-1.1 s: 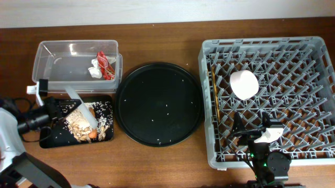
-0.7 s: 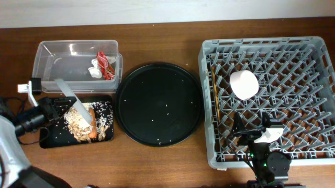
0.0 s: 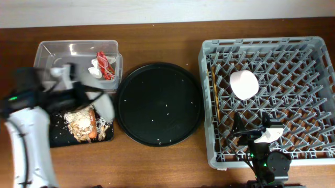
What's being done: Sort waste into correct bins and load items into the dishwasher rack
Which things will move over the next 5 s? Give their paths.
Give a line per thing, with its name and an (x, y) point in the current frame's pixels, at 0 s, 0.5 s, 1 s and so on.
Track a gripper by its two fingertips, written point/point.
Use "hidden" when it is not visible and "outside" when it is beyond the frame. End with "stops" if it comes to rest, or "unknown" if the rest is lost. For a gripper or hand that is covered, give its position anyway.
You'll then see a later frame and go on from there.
pale grey plate: (96, 97) (148, 70) (202, 64) (224, 88) (224, 101) stops
robot's left gripper: (96, 92)/(96, 92) (159, 95)/(159, 95) (223, 63)/(223, 63) (225, 81)/(230, 84) (183, 69)/(204, 77) (109, 73)/(144, 80) (73, 96)/(109, 99) (86, 115)/(116, 118) (93, 118)/(122, 121) stops

